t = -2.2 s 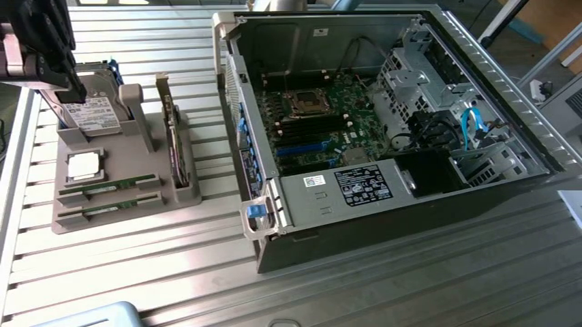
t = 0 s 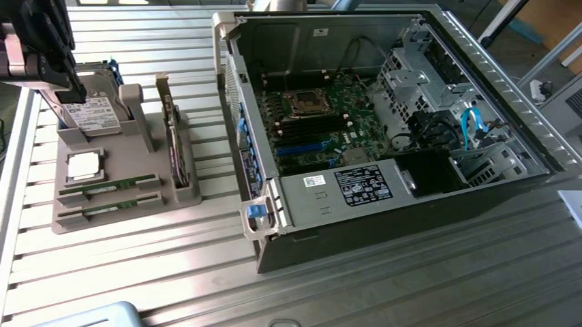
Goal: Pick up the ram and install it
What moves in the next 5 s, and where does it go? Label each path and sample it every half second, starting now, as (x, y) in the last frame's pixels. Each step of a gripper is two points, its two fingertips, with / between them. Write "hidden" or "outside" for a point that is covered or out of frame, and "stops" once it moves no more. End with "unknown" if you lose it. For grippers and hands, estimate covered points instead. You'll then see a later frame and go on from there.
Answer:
gripper: (76, 96)/(76, 96) (76, 96)/(76, 96) (76, 97)/(76, 97) (77, 100)/(77, 100) (80, 105)/(80, 105) (83, 111)/(83, 111) (85, 117)/(85, 117) (88, 123)/(88, 123) (91, 128)/(91, 128) stops

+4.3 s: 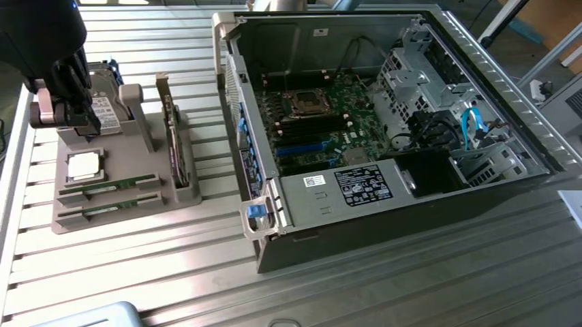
gripper: (91, 128)/(91, 128) (91, 128)/(91, 128) (91, 128)/(91, 128) (91, 124)/(91, 133) (91, 124)/(91, 133) (91, 124)/(91, 133) (91, 124)/(91, 133) (91, 125)/(91, 134) (92, 129)/(92, 138) (94, 133)/(93, 143) (96, 138)/(95, 148)

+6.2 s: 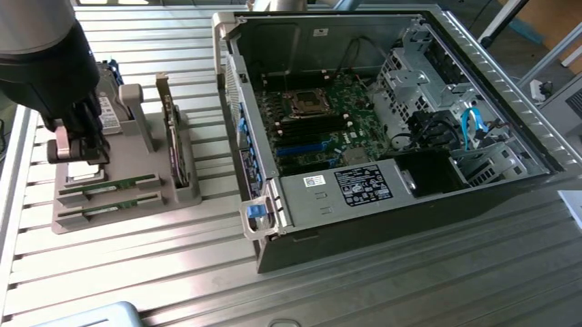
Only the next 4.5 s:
gripper: (101, 150)/(100, 159) (102, 154)/(102, 164) (104, 158)/(104, 167) (105, 161)/(105, 171) (106, 165)/(106, 174) (108, 168)/(107, 177) (109, 170)/(109, 180) (110, 173)/(110, 183) (111, 176)/(111, 185) (113, 179)/(112, 189)

